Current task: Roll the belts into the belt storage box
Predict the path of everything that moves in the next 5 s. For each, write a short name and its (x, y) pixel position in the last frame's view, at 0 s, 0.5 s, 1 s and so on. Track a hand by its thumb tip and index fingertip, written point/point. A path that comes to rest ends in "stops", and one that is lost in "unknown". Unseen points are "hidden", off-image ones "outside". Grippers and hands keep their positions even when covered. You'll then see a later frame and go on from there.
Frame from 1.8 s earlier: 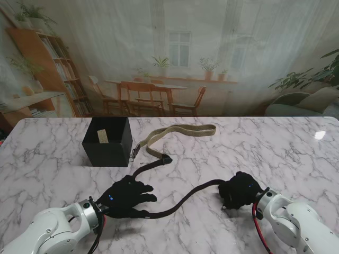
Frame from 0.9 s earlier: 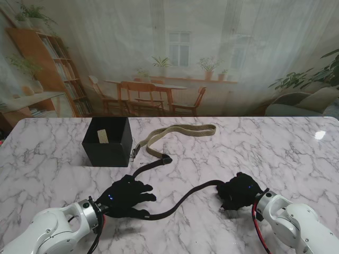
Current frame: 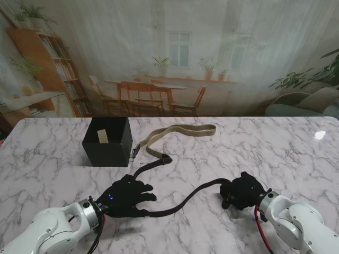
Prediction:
dark brown belt: (180, 194) (179, 195) (179, 195) (180, 195) (182, 195) (182, 195) (182, 195) (181, 194) (177, 193) (173, 192) (173, 192)
left hand: (148, 214)/(156, 198) (149, 212)/(156, 196) (150, 207)/(157, 191) (151, 204)/(157, 188) (151, 204)/(157, 188) (155, 207)/(161, 191) (156, 219)/(171, 196) (150, 213)/(159, 198) (141, 210)/(147, 199) (137, 212)/(144, 199) (138, 209)/(143, 196)
right hand: (226, 205)/(221, 193) (224, 204)/(220, 191) (221, 202)/(219, 191) (217, 200)/(219, 189) (215, 198)/(219, 186) (215, 198)/(218, 188) (216, 199)/(218, 188) (216, 199)/(219, 187) (216, 198)/(220, 186) (216, 197)/(219, 184) (216, 193)/(211, 181)

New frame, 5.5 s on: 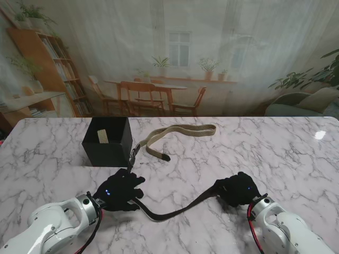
dark brown belt: (176, 197) (179, 203) (180, 205) (180, 205) (178, 202) (174, 200) (173, 199) (174, 200) stops
left hand: (139, 207)/(142, 195) (143, 207)/(147, 194) (149, 221)/(160, 199) (148, 229)/(162, 210) (140, 219)/(150, 207) (129, 210)/(135, 199) (123, 208)/(130, 197) (125, 209)/(130, 199) (128, 205)/(133, 191) (128, 203)/(133, 188) (128, 202)/(132, 187)
right hand: (219, 194)/(215, 185) (220, 198)/(215, 185) (217, 198)/(211, 184) (215, 198)/(209, 183) (215, 197)/(208, 182) (216, 197)/(207, 180) (217, 198)/(211, 178) (221, 198)/(216, 176) (227, 202)/(224, 175) (225, 206)/(221, 180) (227, 207)/(218, 184)

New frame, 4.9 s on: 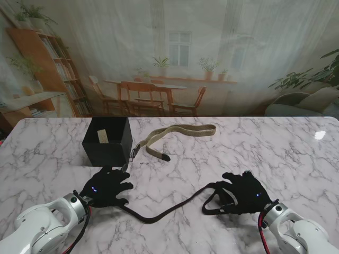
dark brown belt: (176, 202) (176, 202) (176, 202) (176, 202) (176, 203) (176, 204) (175, 203) (172, 202) (170, 202) (167, 201) (167, 200)
left hand: (128, 202)/(132, 187) (128, 202)/(132, 187) (128, 202)/(133, 187) (128, 202)/(133, 187) (129, 203)/(134, 188) (133, 211)/(142, 192) (129, 214)/(138, 196) (118, 208)/(123, 198) (107, 211)/(113, 201) (96, 213)/(102, 203) (94, 213)/(100, 203)
right hand: (221, 210)/(216, 184) (232, 202)/(220, 186) (230, 199)/(218, 188) (222, 201)/(215, 189) (219, 203)/(215, 191) (219, 204)/(214, 192) (220, 204)/(215, 192) (220, 203)/(217, 192) (221, 204)/(219, 191) (222, 205)/(221, 190) (223, 205)/(223, 189)

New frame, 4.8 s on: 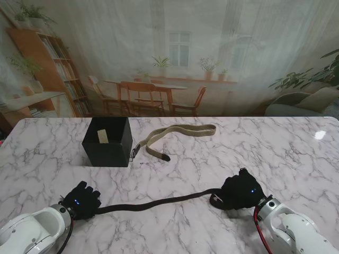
right hand: (223, 205)/(222, 189) (222, 207)/(222, 189) (219, 209)/(218, 189) (218, 201)/(214, 187) (217, 198)/(212, 186) (216, 197)/(210, 186) (218, 201)/(214, 186) (217, 201)/(216, 188) (217, 198)/(220, 186) (218, 195)/(212, 178) (219, 197)/(213, 186)

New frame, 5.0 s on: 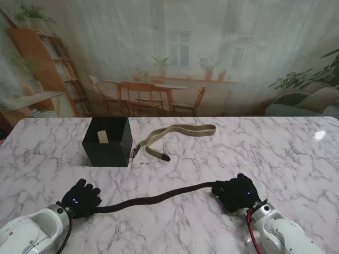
dark brown belt: (171, 197) (172, 197) (174, 197) (174, 196) (174, 196) (176, 198) (179, 197) (185, 195) (190, 193) (195, 190) (199, 189)
left hand: (94, 212)/(101, 201) (98, 211)/(102, 200) (106, 205)/(110, 192) (112, 201)/(115, 187) (118, 196)/(121, 183) stops
right hand: (219, 197)/(213, 186) (219, 211)/(216, 192) (225, 210)/(218, 193) (231, 206)/(220, 191) (225, 202)/(219, 190) (221, 203)/(219, 191) (218, 201)/(219, 187) (219, 203)/(219, 189) (221, 206)/(220, 192) (223, 208)/(220, 193) (228, 205)/(221, 192)

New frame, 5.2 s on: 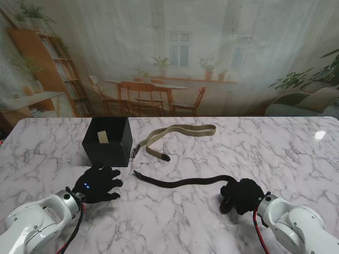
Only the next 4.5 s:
dark brown belt: (200, 189) (199, 189) (201, 189) (203, 189) (206, 189) (211, 189) (214, 190) (217, 190) (220, 189) (221, 188)
right hand: (229, 204)/(221, 191) (228, 202)/(221, 190) (225, 203)/(221, 190) (222, 205)/(221, 190) (218, 203)/(221, 190) (220, 198)/(215, 185) (224, 201)/(217, 191) (225, 205)/(219, 194) (226, 209)/(220, 195) (228, 206)/(221, 193)

